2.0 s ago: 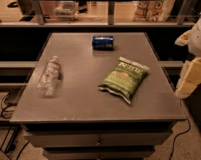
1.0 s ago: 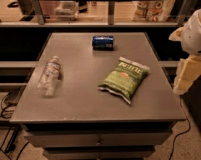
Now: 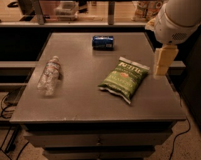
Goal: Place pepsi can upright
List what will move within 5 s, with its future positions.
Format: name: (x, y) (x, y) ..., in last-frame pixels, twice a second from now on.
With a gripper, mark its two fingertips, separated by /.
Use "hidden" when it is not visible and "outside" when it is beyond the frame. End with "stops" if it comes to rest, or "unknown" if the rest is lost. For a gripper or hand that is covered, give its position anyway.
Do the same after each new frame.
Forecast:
robot gripper with yellow fingers: (158, 77)/(146, 28) (152, 74)/(139, 26) (141, 68)/(127, 23) (127, 61)/(113, 23) (123, 60)/(110, 23) (118, 58)/(106, 24) (113, 56)/(102, 26) (113, 55)/(104, 27) (113, 54)/(106, 28) (111, 55)/(105, 29) (108, 55)/(103, 30)

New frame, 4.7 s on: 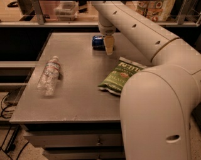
blue pepsi can: (103, 42) (103, 42) (103, 42) (102, 41) (103, 38) (104, 34) (104, 31) (102, 32) (101, 34) (100, 37) (100, 38)
robot gripper with yellow fingers: (110, 54)/(104, 29) (107, 55)/(102, 30) (105, 52)/(101, 32) (103, 48)/(102, 35) (103, 45)/(103, 33) (104, 41)/(104, 29) (103, 38)/(102, 25) (101, 39)/(99, 24) (100, 41)/(98, 26) (99, 43)/(98, 28) (98, 45)/(99, 29)

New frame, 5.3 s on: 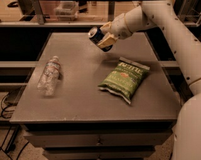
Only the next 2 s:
blue pepsi can: (100, 39) (104, 39) (106, 40) (108, 41) (110, 42)
robot gripper with yellow fingers: (98, 46)/(100, 30) (101, 45)/(105, 31) (102, 45)/(107, 32) (103, 46)/(109, 34) (104, 48)/(111, 36)

